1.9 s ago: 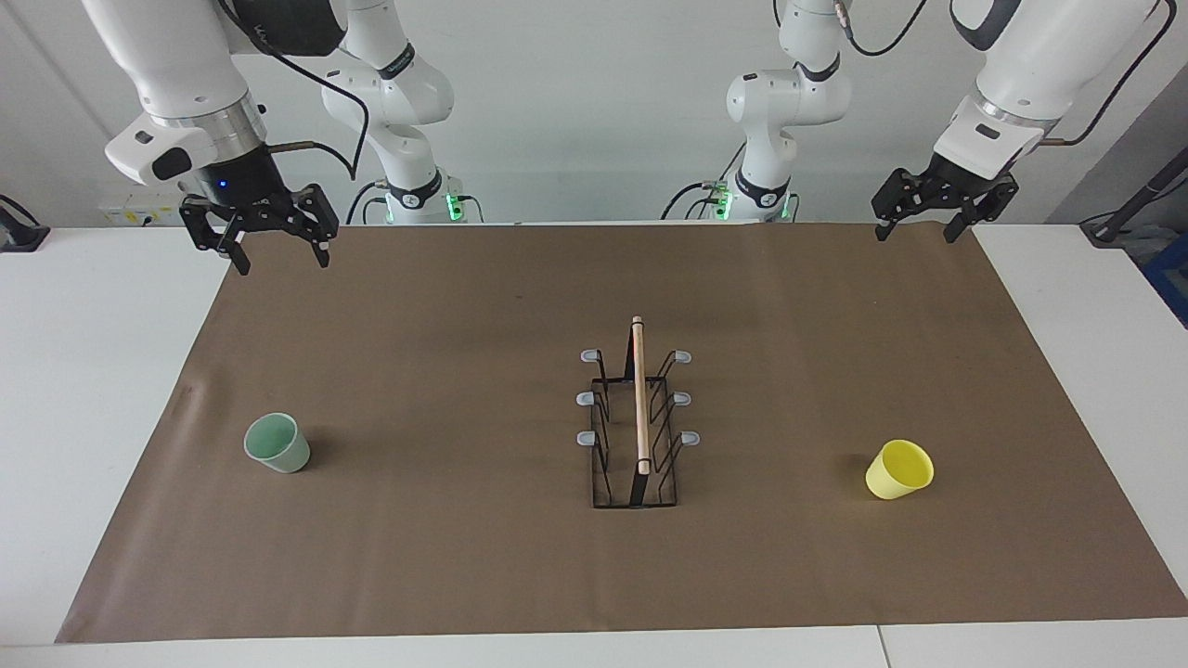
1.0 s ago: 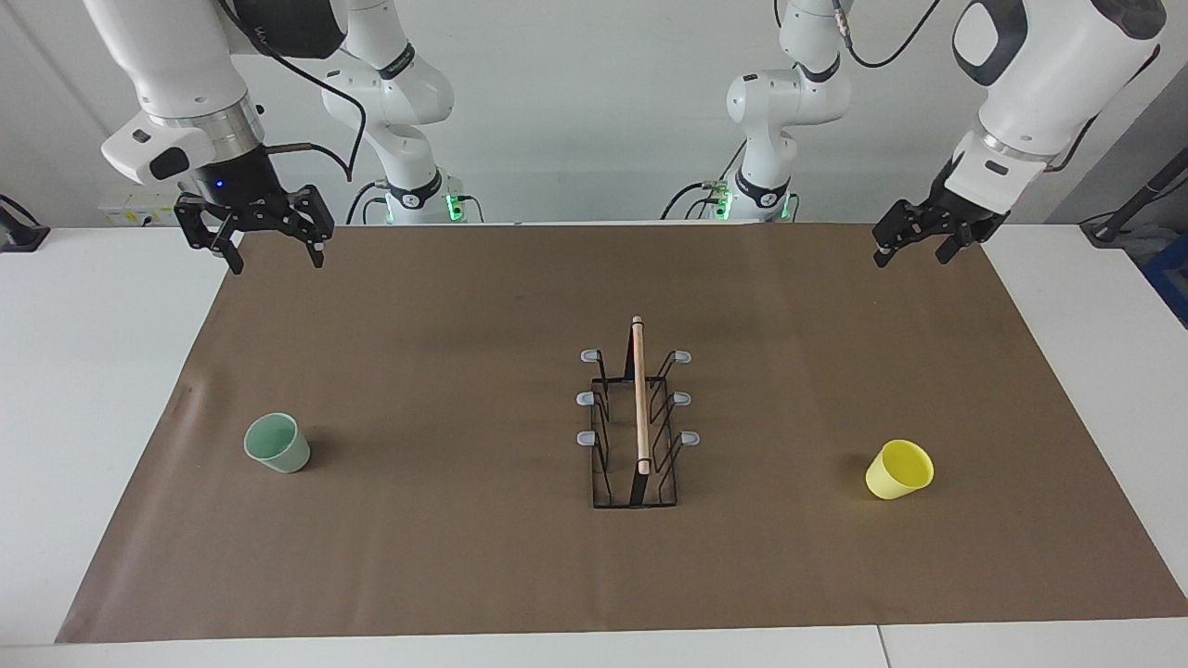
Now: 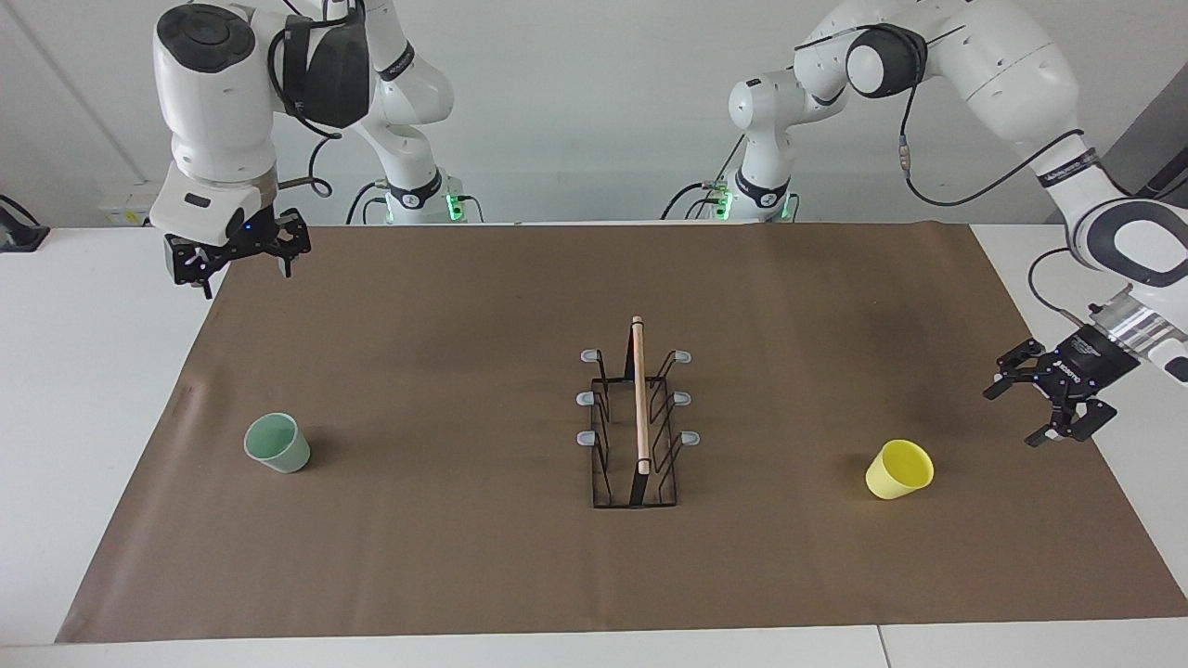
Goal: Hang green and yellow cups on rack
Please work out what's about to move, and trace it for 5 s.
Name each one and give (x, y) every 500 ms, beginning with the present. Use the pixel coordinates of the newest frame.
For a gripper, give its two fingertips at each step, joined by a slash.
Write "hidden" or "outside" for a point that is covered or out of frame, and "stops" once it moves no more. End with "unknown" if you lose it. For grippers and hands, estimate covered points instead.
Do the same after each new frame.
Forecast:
robot's left gripper: (1030, 439)/(992, 397) (1009, 425)/(952, 396) (966, 424)/(911, 398) (941, 436)/(885, 412) (949, 440)/(892, 417) (952, 448)/(894, 427) (953, 458)/(894, 439) (946, 467)/(887, 450) (945, 477)/(886, 461) (940, 485)/(880, 469) (933, 491)/(874, 475)
robot's right gripper: (208, 292)/(281, 274) (218, 309)/(271, 274) (268, 366)/(303, 324) (294, 393)/(316, 349) (330, 424)/(340, 379) (333, 446)/(335, 402) (321, 455)/(320, 411) (316, 463)/(315, 419) (300, 469)/(298, 426) (299, 468)/(294, 425) (285, 469)/(282, 427)

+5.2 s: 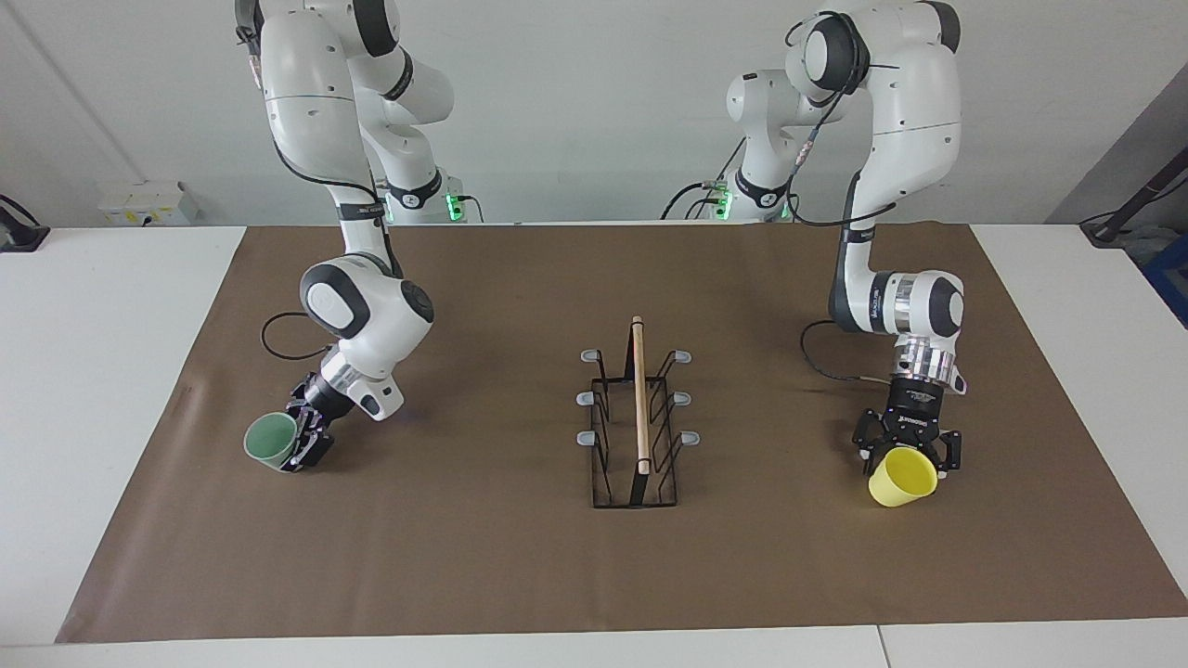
green cup: (275, 440) (273, 438) (268, 438) (269, 438) (307, 428) (351, 416) (434, 402) (480, 384) (516, 362) (528, 349) (549, 341)
yellow cup: (902, 477) (902, 477) (935, 483) (922, 473) (910, 443) (899, 409) (869, 387) (826, 367) (832, 364) (842, 364) (851, 364)
robot's left gripper: (933, 492)/(873, 476) (920, 497)/(875, 484) (946, 507)/(900, 493) (953, 499)/(911, 479) (957, 471)/(931, 440) (937, 436)/(926, 403) (883, 413)/(885, 377) (836, 390)/(841, 355) (842, 388)/(846, 353) (849, 387)/(852, 351) (864, 388)/(867, 352)
robot's right gripper: (286, 469)/(283, 427) (283, 469)/(280, 428) (277, 469)/(271, 440) (279, 471)/(273, 442) (291, 461)/(295, 432) (344, 443)/(362, 412) (424, 424)/(450, 393) (474, 410)/(506, 376) (511, 392)/(545, 353) (512, 376)/(543, 336) (553, 368)/(582, 330)

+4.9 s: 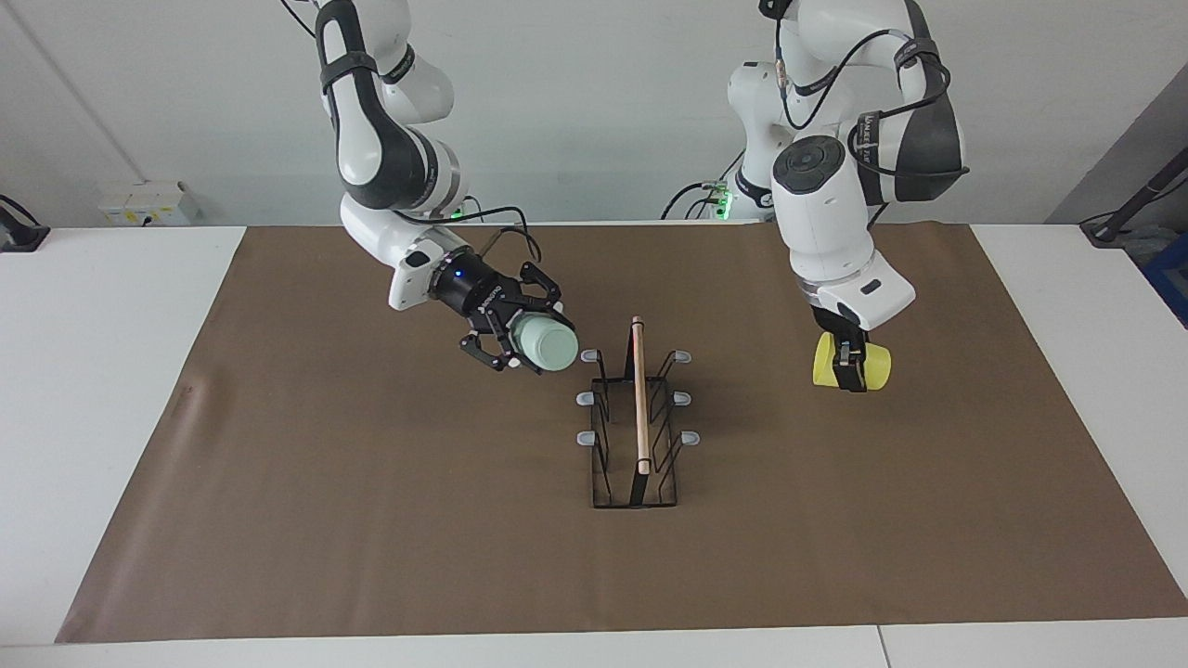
green cup: (544, 341) (576, 336) (583, 348) (595, 355) (604, 353) (596, 359) (594, 373) stops
yellow cup: (850, 364) (855, 364) (856, 364) (855, 364) (854, 366) (854, 366) (853, 366) (843, 365) (812, 356) (771, 342) (746, 336)
robot's left gripper: (862, 388)/(865, 352) (866, 388)/(870, 352) (865, 389)/(869, 352) (863, 390)/(868, 354) (863, 391)/(868, 355) (863, 391)/(868, 355) (863, 391)/(868, 355) (851, 390)/(858, 354) (817, 384)/(831, 349) (769, 364)/(789, 331) (744, 360)/(763, 327)
robot's right gripper: (546, 370)/(576, 331) (577, 364)/(606, 328) (583, 374)/(611, 340) (595, 384)/(621, 351) (609, 375)/(632, 342) (598, 384)/(621, 351) (571, 394)/(607, 354) (547, 380)/(589, 345) (482, 378)/(528, 351) (402, 402)/(445, 379) (355, 410)/(381, 386)

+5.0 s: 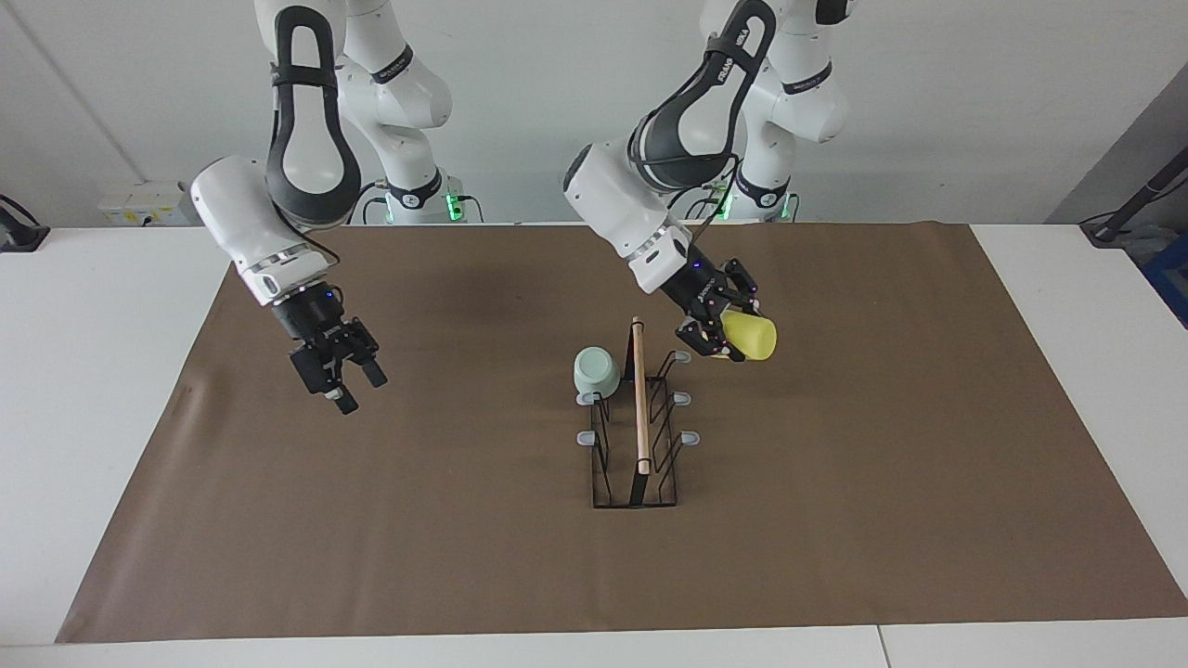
yellow cup: (746, 336) (717, 339) (704, 343) (694, 343) (688, 348) (674, 368) stops
robot's left gripper: (745, 360)/(764, 327) (716, 364)/(735, 332) (703, 368)/(723, 337) (691, 367)/(712, 336) (687, 368)/(711, 333) (689, 368)/(716, 325) (741, 380)/(761, 336) (829, 405)/(842, 359) (872, 429)/(890, 386) (926, 414)/(955, 383) (954, 355)/(994, 339)
robot's right gripper: (356, 410)/(383, 386) (293, 385)/(306, 347) (278, 351)/(295, 304) (274, 322)/(314, 274) (331, 284)/(389, 254) (286, 280)/(350, 261) (308, 273)/(373, 267) (300, 273)/(365, 268) stops

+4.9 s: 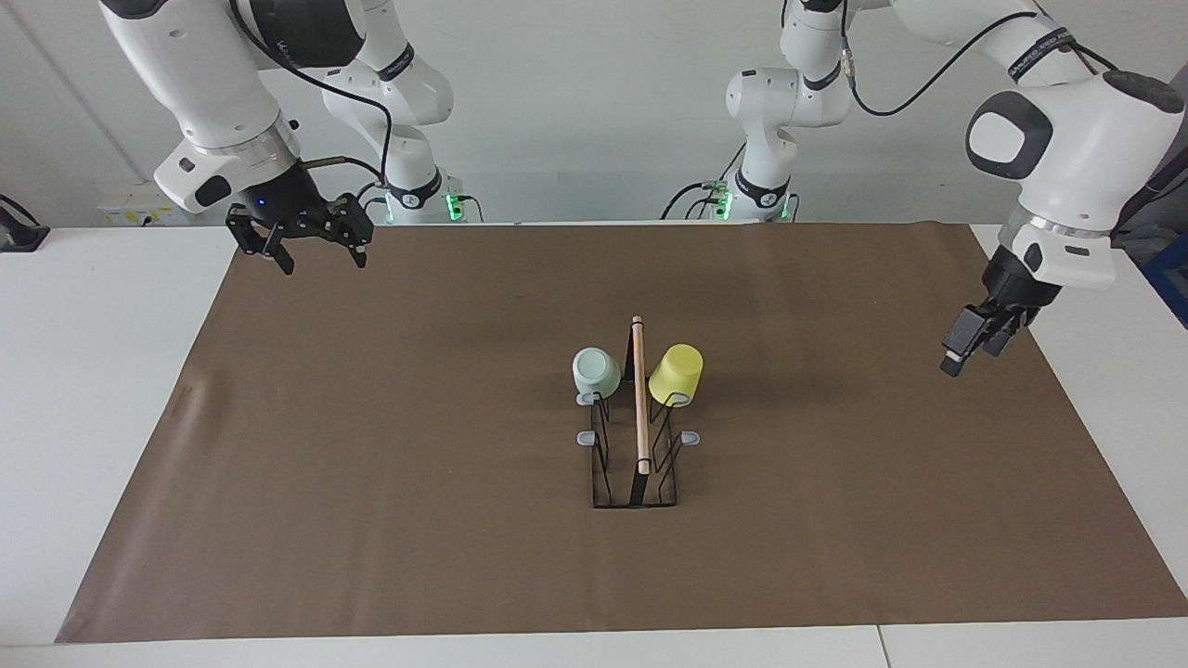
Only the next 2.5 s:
robot's left gripper: (954, 367)/(992, 349) (928, 283)/(978, 278) (911, 228)/(976, 226) (887, 230)/(951, 229) (890, 221)/(951, 223) (897, 222)/(961, 224)

